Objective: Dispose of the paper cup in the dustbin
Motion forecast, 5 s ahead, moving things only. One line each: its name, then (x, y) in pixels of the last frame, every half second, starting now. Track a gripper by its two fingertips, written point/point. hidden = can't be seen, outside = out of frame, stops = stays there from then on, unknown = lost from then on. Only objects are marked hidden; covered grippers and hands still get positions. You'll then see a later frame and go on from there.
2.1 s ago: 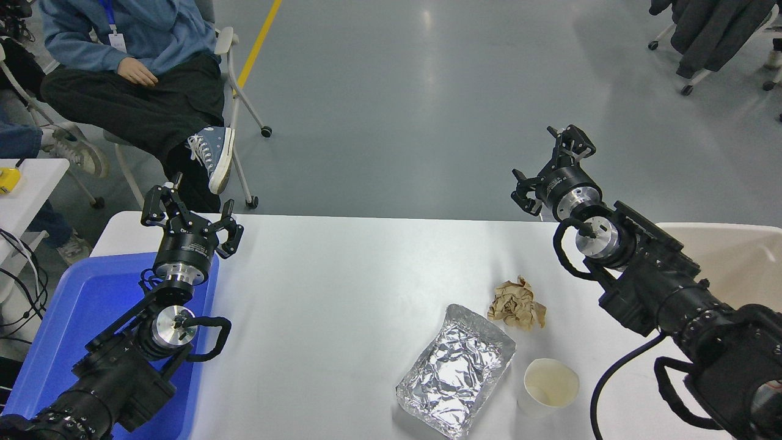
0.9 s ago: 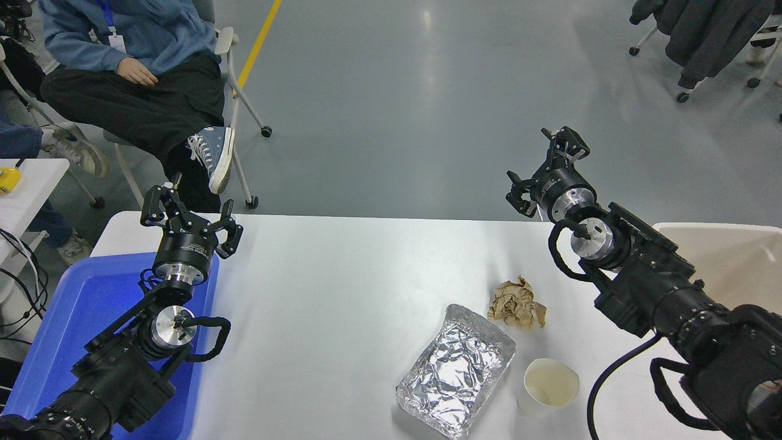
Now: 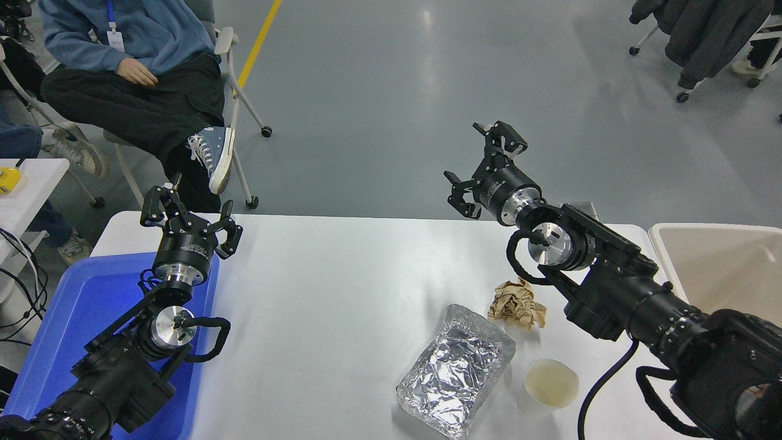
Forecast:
robot's right gripper: (478, 121)/(451, 165) (409, 153)/(402, 200) (391, 212)/(405, 251) (463, 258)/(486, 289) (534, 298)/(566, 315) (556, 339)/(592, 347) (566, 356)/(603, 361) (557, 362)/(593, 369) (549, 370)/(585, 377) (541, 377)/(574, 383) (552, 386)/(552, 386)

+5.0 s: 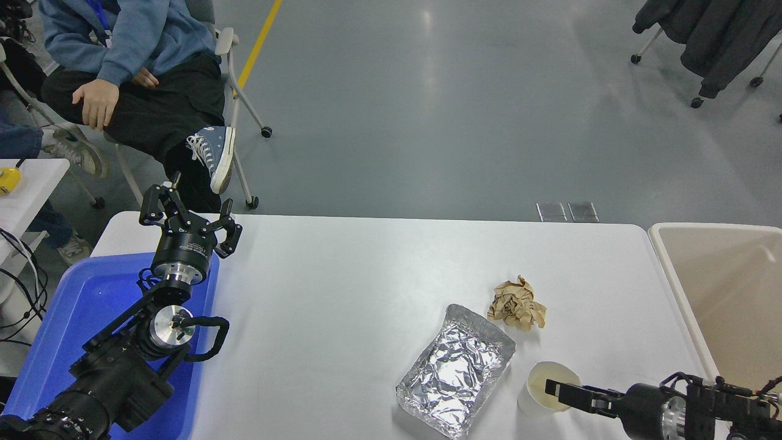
white paper cup: (547, 390) (552, 379) (563, 351) (611, 255) (700, 164) (777, 144) hidden (777, 307) hidden hidden hidden
robot's right gripper: (552, 385)/(553, 385) (556, 382)/(556, 382) (567, 352)/(567, 352) (605, 260)/(605, 260) (707, 148)/(707, 148) outside outside outside outside outside (779, 211)/(745, 256)

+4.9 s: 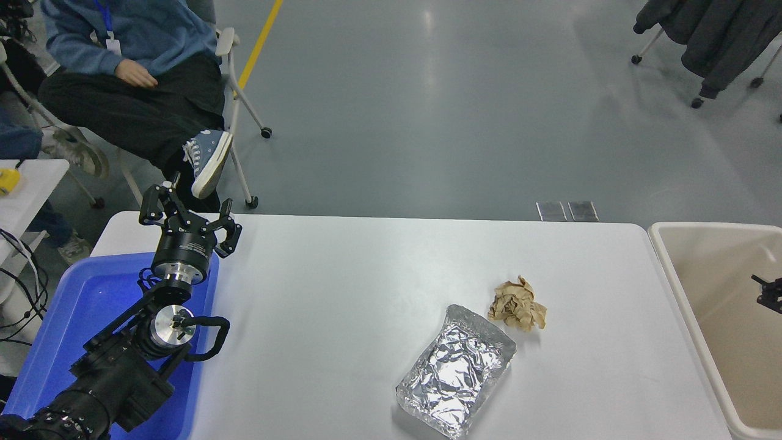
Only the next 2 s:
robot's right gripper: outside/(767, 279) (662, 150)/(642, 200) (565, 142)/(551, 192) (535, 153)/(512, 200) (535, 152)/(505, 196)

